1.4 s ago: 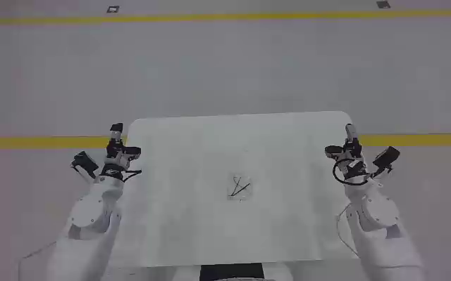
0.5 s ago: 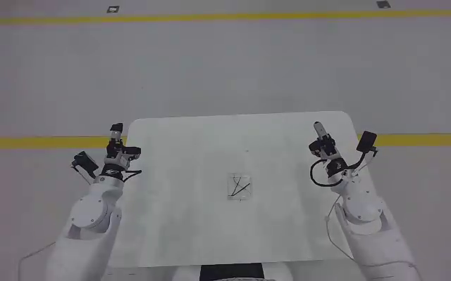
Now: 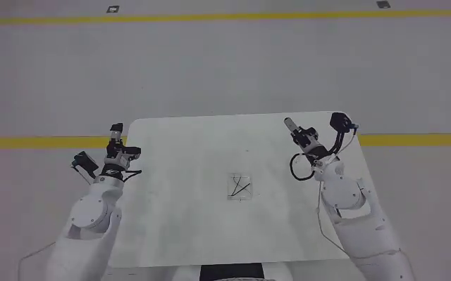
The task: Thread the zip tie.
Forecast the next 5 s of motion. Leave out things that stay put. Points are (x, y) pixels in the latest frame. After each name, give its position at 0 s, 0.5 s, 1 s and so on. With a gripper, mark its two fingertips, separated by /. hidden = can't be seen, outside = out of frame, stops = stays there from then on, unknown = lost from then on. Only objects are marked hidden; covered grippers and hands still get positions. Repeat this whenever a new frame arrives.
robot's right gripper: (285, 119)/(306, 133) (268, 125)/(295, 133) (236, 156)/(269, 141) (230, 163)/(262, 141) (225, 180)/(243, 143) (227, 182)/(242, 143) (233, 191)/(235, 151) (231, 199)/(234, 159) (226, 198)/(235, 161) (227, 199)/(239, 164) (226, 202)/(236, 165)

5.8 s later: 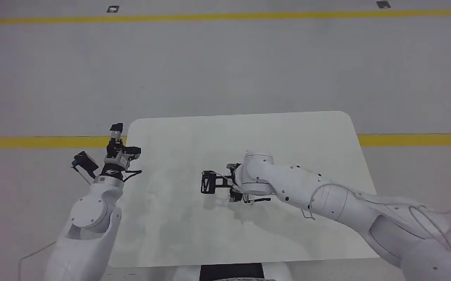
robot's right gripper: (232, 205)/(234, 165) (236, 200)/(237, 162) (236, 186)/(236, 180) (235, 191)/(234, 179) (230, 193)/(231, 180) (230, 188)/(230, 175) (233, 190)/(234, 178) (234, 191)/(233, 178) (233, 187)/(233, 182) (234, 185)/(234, 184) (236, 184)/(236, 183)

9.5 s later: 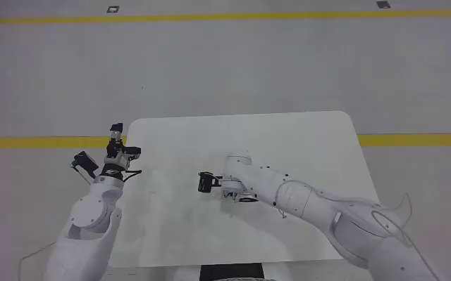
robot's right gripper: (234, 191)/(235, 182) (234, 192)/(235, 185) (234, 188)/(235, 186) (232, 192)/(233, 185) (232, 190)/(233, 185) (234, 189)/(234, 188) (234, 189)/(234, 188) (237, 189)/(238, 188) (233, 191)/(233, 191) (230, 196)/(230, 196) (228, 201)/(228, 200)

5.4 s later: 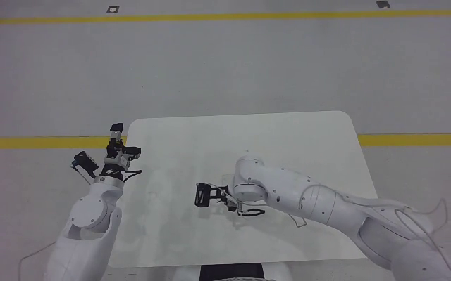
black zip tie: (226, 197) (228, 200) (228, 200) (229, 199) (228, 201) (224, 206) (213, 206) (199, 194) (193, 175) (197, 156) (199, 147)
robot's right gripper: (228, 204)/(228, 203) (228, 206)/(228, 206) (230, 207)/(230, 207) (230, 205)/(230, 204) (232, 207)/(232, 206) (225, 213)/(225, 213) (206, 209)/(206, 209) (197, 199)/(197, 199) (192, 170)/(192, 170) (193, 158)/(193, 158) (196, 146)/(197, 146)

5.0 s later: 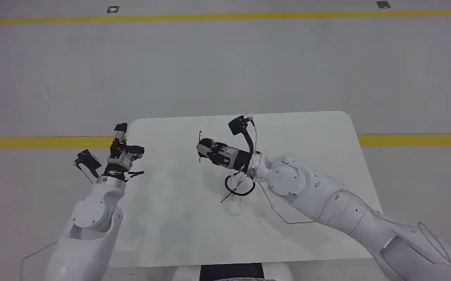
robot's left gripper: (137, 149)/(122, 125) (161, 161)/(150, 142) (175, 165)/(158, 147) (176, 165)/(157, 147) (183, 163)/(164, 146) (185, 160)/(166, 143) (190, 161)/(176, 145) (191, 161)/(178, 145) (192, 160)/(185, 149) (193, 156)/(193, 156) (192, 156)/(192, 156)
robot's right gripper: (196, 146)/(197, 146) (199, 137)/(199, 137) (199, 134)/(200, 135) (198, 137)/(198, 137) (200, 138)/(200, 138) (199, 140)/(199, 140) (198, 145)/(198, 145) (198, 147)/(198, 148) (199, 146)/(199, 147) (199, 147)/(199, 147) (195, 145)/(201, 149)

